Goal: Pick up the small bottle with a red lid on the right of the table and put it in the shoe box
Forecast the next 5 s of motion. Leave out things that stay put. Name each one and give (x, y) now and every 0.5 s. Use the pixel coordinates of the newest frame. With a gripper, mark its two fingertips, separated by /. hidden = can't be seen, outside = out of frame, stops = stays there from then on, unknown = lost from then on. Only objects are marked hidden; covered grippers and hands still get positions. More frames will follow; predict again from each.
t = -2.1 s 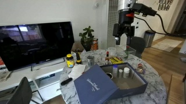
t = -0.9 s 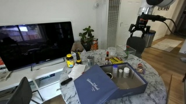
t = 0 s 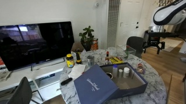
gripper: (157, 54)/(145, 53) (153, 57)/(142, 55) (153, 58)/(143, 58) (150, 59)/(141, 58) (150, 63)/(141, 61) (148, 63)/(139, 62) (145, 66)/(138, 65) (145, 67)/(138, 66) (146, 67)/(139, 66) stops

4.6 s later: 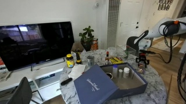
small bottle with red lid: (141, 66) (141, 66) (142, 66) (142, 66) (141, 66) (141, 66) (141, 65) (143, 62) (145, 56) (146, 54) (147, 53)
gripper: (146, 68)/(140, 66) (147, 67)/(140, 66) (147, 67)/(140, 66) (145, 68)/(140, 67) (146, 67)/(140, 67) (146, 67)/(139, 66) (144, 67)/(140, 66) (147, 63)/(143, 63) (148, 58)/(144, 57) (148, 55)/(146, 55) (147, 53)/(147, 53)

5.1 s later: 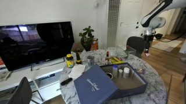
small bottle with red lid: (147, 53) (145, 55) (144, 58) (143, 63) (140, 65) (131, 71) (127, 75) (124, 79) (121, 81) (118, 80) (118, 81)
gripper: (147, 53)/(147, 53) (148, 54)/(149, 54) (143, 57)/(145, 58) (141, 63)/(145, 64) (138, 63)/(143, 64) (128, 69)/(134, 71) (124, 75)/(130, 77) (119, 76)/(125, 78) (119, 80)/(124, 82) (116, 79)/(121, 82) (115, 80)/(121, 83)

